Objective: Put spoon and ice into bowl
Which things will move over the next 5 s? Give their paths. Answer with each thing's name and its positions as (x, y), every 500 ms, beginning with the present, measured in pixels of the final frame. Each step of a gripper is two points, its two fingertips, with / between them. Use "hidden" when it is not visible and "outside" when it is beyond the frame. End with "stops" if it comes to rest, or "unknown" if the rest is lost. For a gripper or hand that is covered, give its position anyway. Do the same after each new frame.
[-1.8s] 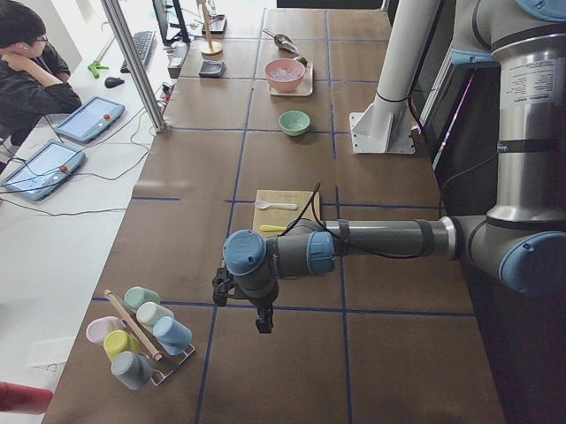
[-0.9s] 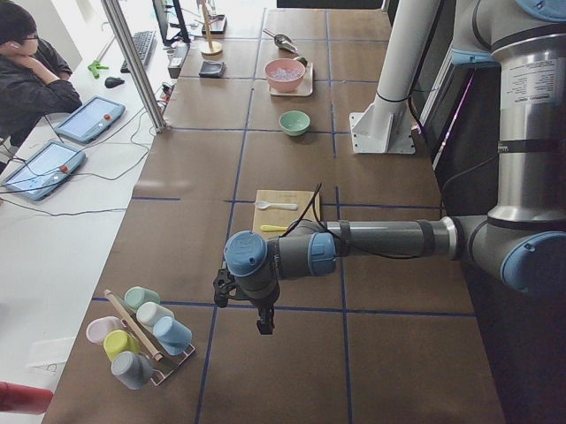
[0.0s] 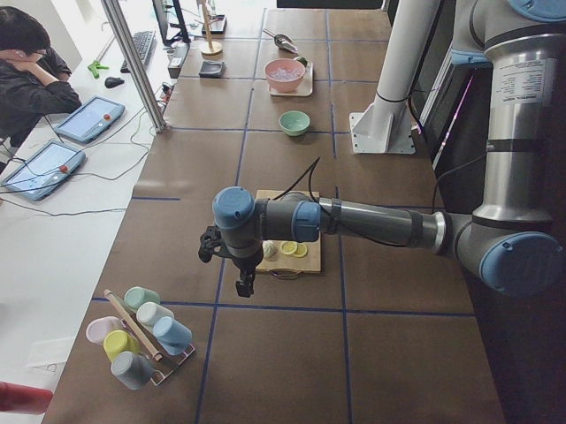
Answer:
white plastic spoon: hidden hidden (275, 206) (275, 206) (275, 206) (275, 206) (275, 206) (275, 206) (275, 206) (275, 206) (273, 189)
robot's left gripper: (251, 293)/(258, 262) (249, 243)/(258, 219) (262, 216)/(267, 194) (269, 209)/(272, 189) (271, 213)/(274, 193) (271, 212)/(274, 194) (272, 213)/(274, 197) (273, 213)/(275, 199) (273, 212)/(275, 200) (274, 208)/(275, 204) (275, 206)/(275, 203)
robot's right gripper: outside outside outside outside (276, 3)/outside (272, 5)/(274, 0) stops

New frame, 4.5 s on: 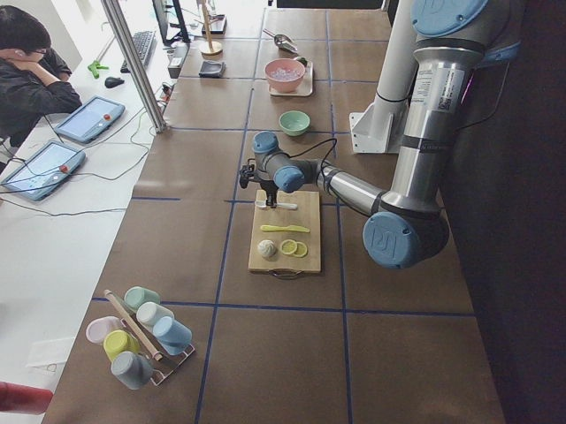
white plastic spoon: (275, 206) (273, 188) (270, 170) (268, 154) (283, 129) (293, 114) (296, 116) (299, 118) stops
robot's left gripper: (274, 208)/(275, 204) (275, 205)/(275, 202) (272, 184)/(272, 181) (273, 144)/(273, 142) (290, 122)/(289, 120) (292, 114)/(291, 112) (295, 113)/(294, 111) (299, 116)/(298, 113) (301, 121)/(296, 108) (290, 125)/(286, 109) (281, 139)/(280, 121)
robot's right gripper: (270, 4)/(272, 0) (270, 4)/(272, 0) (269, 4)/(271, 0) (267, 10)/(269, 6) (266, 21)/(270, 17) (266, 35)/(272, 30) (267, 38)/(272, 33) (268, 40)/(273, 35) (269, 45)/(275, 40) (272, 53)/(276, 47) (277, 61)/(279, 53)

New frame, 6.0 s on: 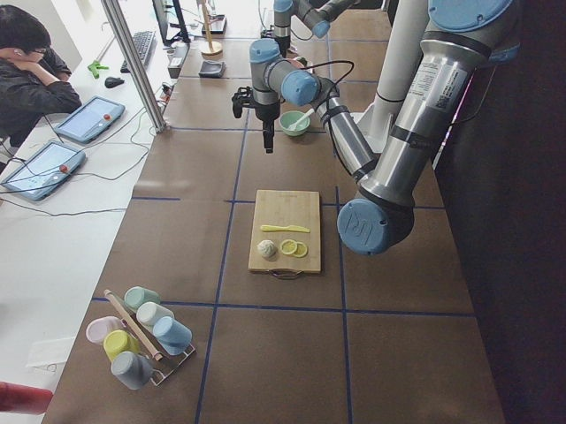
robot's left gripper: (270, 153)/(271, 134) (271, 155)/(271, 137) (270, 155)/(271, 137) (270, 156)/(271, 138) (270, 156)/(271, 138) (271, 156)/(271, 138) (271, 156)/(271, 138) (271, 156)/(271, 138) (271, 155)/(271, 137) (273, 160)/(274, 142) (264, 193)/(272, 173)
robot's right gripper: (282, 73)/(284, 64) (282, 75)/(284, 66) (282, 76)/(284, 68) (283, 75)/(284, 69) (283, 74)/(283, 69) (282, 74)/(283, 69) (283, 74)/(284, 69) (283, 74)/(284, 70) (283, 69)/(284, 66) (284, 68)/(284, 65) (283, 88)/(284, 85)

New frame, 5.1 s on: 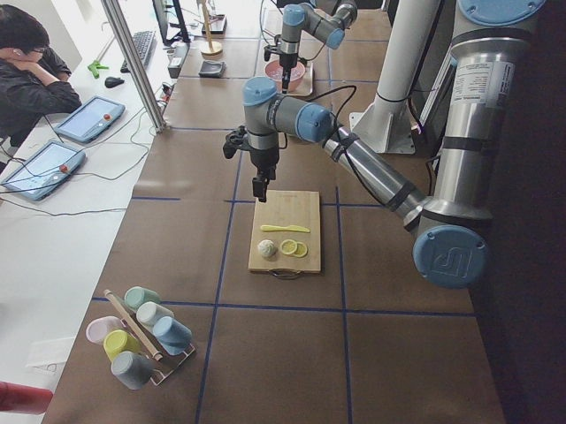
clear ice cube: (285, 92) (288, 101) (292, 111) (293, 118) (293, 122) (293, 126) stops
robot's left gripper: (263, 200)/(272, 179) (267, 222)/(274, 200) (264, 241)/(267, 217) (265, 255)/(267, 229) (263, 276)/(266, 248) (264, 296)/(269, 264) (258, 306)/(263, 274) (256, 311)/(261, 278) (256, 311)/(261, 279) (257, 314)/(262, 281) (259, 319)/(263, 286)
robot's right gripper: (284, 93)/(284, 90) (292, 113)/(292, 109) (293, 116)/(294, 112) (291, 112)/(291, 102) (275, 75)/(275, 65) (265, 38)/(263, 28) (267, 15)/(264, 6) (278, 5)/outside (280, 3)/outside stops

